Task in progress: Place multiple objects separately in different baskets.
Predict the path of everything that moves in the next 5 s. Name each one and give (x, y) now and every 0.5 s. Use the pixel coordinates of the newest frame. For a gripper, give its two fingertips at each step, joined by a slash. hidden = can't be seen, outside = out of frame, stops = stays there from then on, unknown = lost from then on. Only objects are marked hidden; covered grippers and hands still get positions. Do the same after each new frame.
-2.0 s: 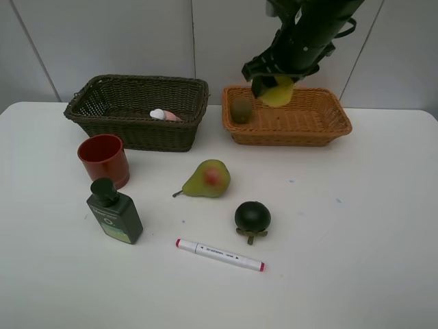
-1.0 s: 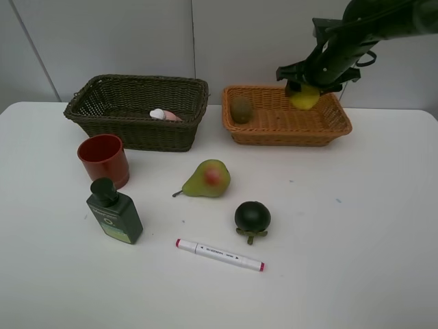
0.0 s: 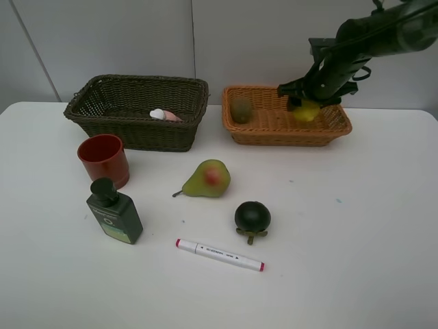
yellow lemon: (306, 110) (294, 111) (266, 117) stops
black robot gripper: (290, 110)/(322, 108) (284, 110)/(323, 108) (284, 113)/(324, 110) (294, 87)/(339, 85) (299, 83)/(352, 80) (264, 105)/(320, 103) (249, 171)/(302, 167) (246, 195)/(298, 191) (231, 220)/(282, 212) (230, 225)/(281, 217) (228, 228)/(278, 220)

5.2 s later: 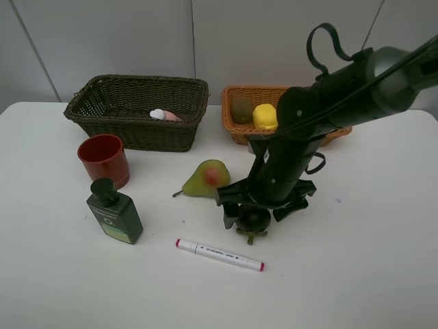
dark mangosteen: (253, 219) (253, 219) (252, 219) (252, 219) (255, 194) (260, 132) (281, 83) (299, 71) (302, 101) (299, 108) (298, 110)
black robot gripper: (227, 228)/(277, 221) (227, 228)/(277, 221) (234, 227)/(271, 221) (235, 226)/(270, 221) (237, 204)/(275, 197) (242, 142)/(279, 135) (264, 89)/(298, 85) (285, 75)/(314, 74) (289, 104)/(316, 104) (287, 112)/(314, 111) (286, 113)/(313, 112)

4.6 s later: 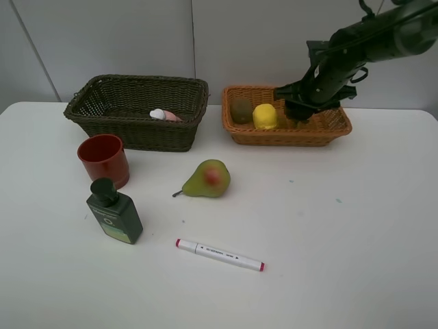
black robot gripper: (286, 113)/(313, 112) (286, 113)/(313, 112) (287, 111)/(314, 110) (286, 111)/(315, 111) (283, 114)/(323, 115) (284, 114)/(326, 116) (281, 99)/(330, 99) (263, 94)/(318, 90) (217, 127)/(270, 111) (198, 162)/(234, 133) (204, 182)/(219, 149)

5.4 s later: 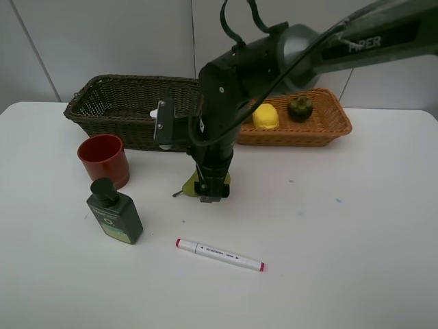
green and red pear: (207, 180) (207, 180) (207, 180) (209, 182) (211, 180) (212, 154) (220, 105) (254, 67) (291, 41) (307, 69) (305, 98)
black robot gripper: (209, 201)/(216, 164) (209, 208)/(216, 169) (209, 208)/(216, 170) (212, 204)/(216, 172) (213, 202)/(218, 170) (214, 177)/(220, 145) (220, 128)/(231, 97) (250, 85)/(269, 62) (273, 44)/(309, 37) (290, 67)/(325, 65) (289, 93)/(323, 93)

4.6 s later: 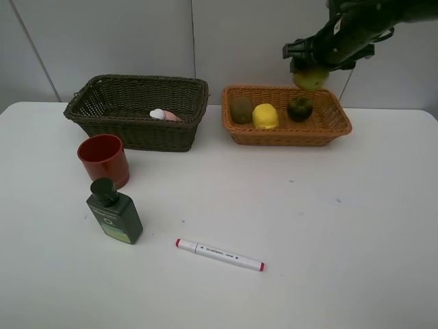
green and red pear: (310, 74) (304, 104) (302, 107) (293, 114) (291, 117) (291, 117) (291, 117) (291, 117) (291, 117) hidden (291, 117)
black robot gripper: (293, 71)/(328, 71) (288, 99)/(322, 99) (286, 100)/(323, 101) (283, 99)/(324, 100) (284, 94)/(325, 94) (290, 69)/(337, 69) (289, 52)/(343, 49) (277, 105)/(323, 90) (263, 187)/(293, 156) (245, 234)/(276, 190) (225, 268)/(252, 216)

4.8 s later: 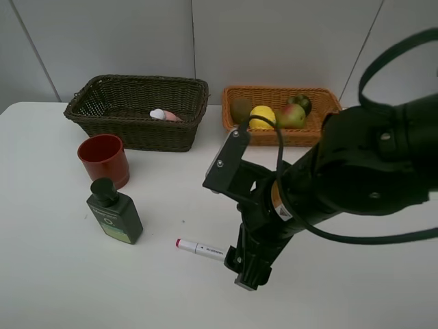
black robot gripper: (228, 265)/(255, 213) (218, 276)/(245, 221) (213, 285)/(239, 229) (211, 290)/(237, 232) (209, 293)/(235, 235) (209, 292)/(234, 235) (211, 291)/(233, 236) (212, 291)/(234, 237) (213, 292)/(234, 237) (214, 290)/(235, 235) (218, 288)/(237, 233)

